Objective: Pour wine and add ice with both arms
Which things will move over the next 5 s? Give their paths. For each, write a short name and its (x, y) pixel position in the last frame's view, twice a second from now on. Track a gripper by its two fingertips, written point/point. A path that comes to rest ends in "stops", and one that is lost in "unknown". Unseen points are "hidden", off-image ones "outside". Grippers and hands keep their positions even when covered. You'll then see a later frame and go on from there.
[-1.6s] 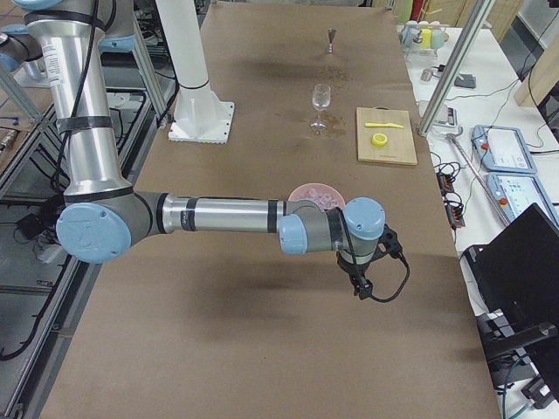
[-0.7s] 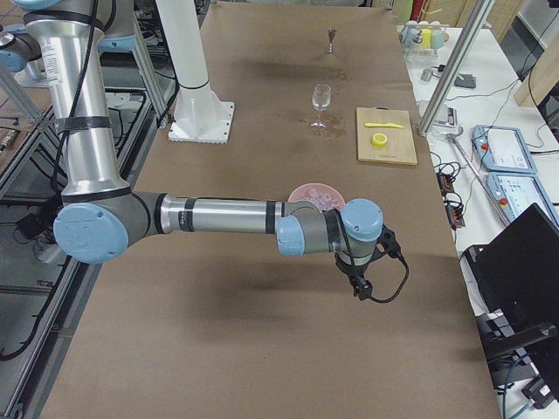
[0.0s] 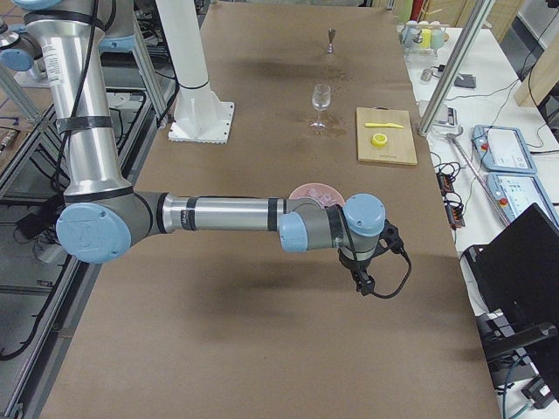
robot's left gripper: outside outside outside (324, 2)/(319, 7) (326, 14)/(321, 21) (324, 26)/(321, 33) (324, 31)/(321, 38) (328, 38)/(326, 46) (330, 43)/(328, 51) (332, 40)/(330, 49) (333, 40)/(332, 48)

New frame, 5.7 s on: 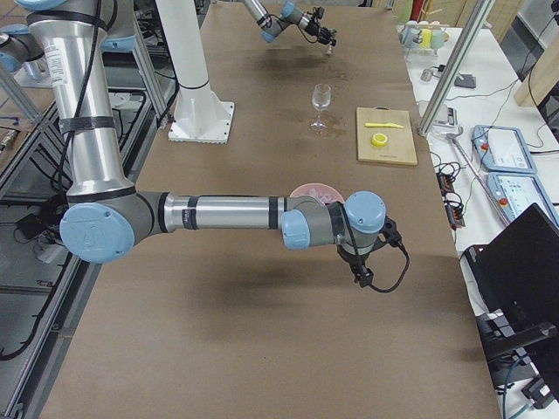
steel jigger: (332, 42) (334, 45) (337, 49) (337, 53) (331, 59) (329, 62) (327, 65) (325, 68) stops
robot's left gripper: (334, 44)/(334, 47) (341, 46)/(340, 48) (348, 44)/(347, 47) (342, 57)/(341, 61) (337, 64)/(335, 70) (336, 67)/(333, 73) (333, 69)/(330, 75) (332, 68)/(329, 74) stops
robot's right gripper: (342, 253)/(358, 280) (344, 246)/(359, 274) (342, 243)/(357, 271) (342, 241)/(357, 269) (340, 239)/(354, 266) stops

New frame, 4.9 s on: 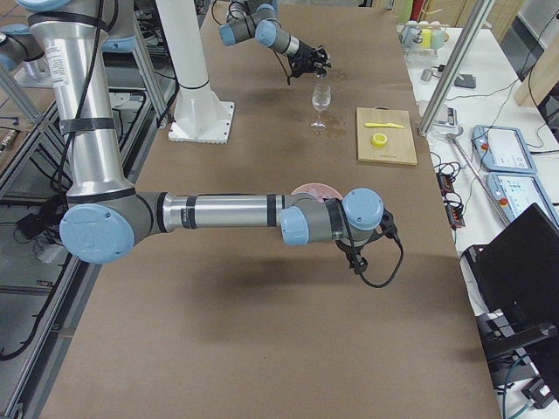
steel jigger: (321, 69) (325, 57) (329, 50) (333, 45) (336, 42) stops
robot's left gripper: (330, 67)/(326, 70) (332, 60)/(329, 65) (329, 52)/(327, 57) (334, 51)/(333, 55) (338, 43)/(337, 46) (338, 42)/(338, 44) (338, 43)/(337, 46) (338, 38)/(336, 45) (342, 20)/(340, 25) (347, 1)/(347, 3) outside
robot's right gripper: (338, 238)/(353, 265) (343, 232)/(359, 259) (344, 232)/(360, 258) (344, 231)/(359, 258) (343, 232)/(357, 259) (342, 232)/(356, 259) (342, 231)/(356, 258) (343, 231)/(357, 258) (343, 231)/(357, 257) (344, 226)/(355, 252) (338, 209)/(344, 233)

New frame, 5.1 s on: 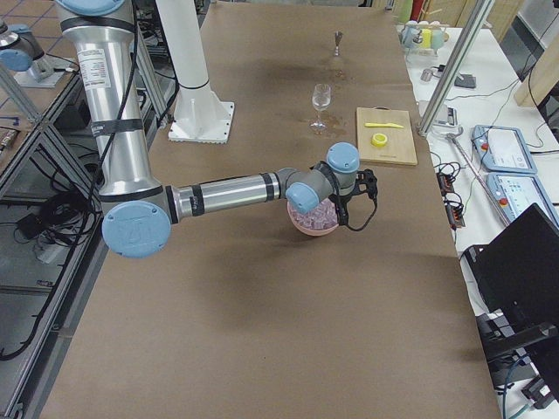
clear ice cube: (324, 209) (324, 209) (324, 209) (324, 209) (324, 209) (322, 207) (324, 188) (330, 156) (333, 128) (332, 109) (331, 90)
robot's right gripper: (336, 200)/(341, 224) (323, 191)/(328, 211) (310, 192)/(316, 208) (310, 197)/(317, 212) (310, 198)/(318, 212) (309, 199)/(316, 212) (311, 204)/(314, 209) (326, 170)/(329, 174) (325, 117)/(326, 121) (329, 81)/(329, 86) (329, 76)/(329, 80)

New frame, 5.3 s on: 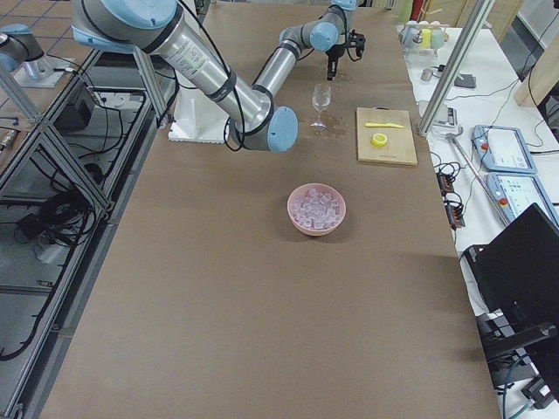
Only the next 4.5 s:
clear ice cube: (330, 79) (328, 83) (326, 86) hidden hidden (321, 102) stops
robot's left gripper: outside outside outside outside outside/(347, 1) outside/(338, 1) outside outside outside outside
robot's right gripper: (329, 78)/(329, 82) (327, 80)/(327, 85) (325, 75)/(325, 89) (329, 96)/(331, 114) (333, 148)/(340, 169) (331, 190)/(342, 213) (331, 214)/(341, 239) (329, 234)/(339, 260) (328, 241)/(339, 269) (337, 233)/(348, 261)

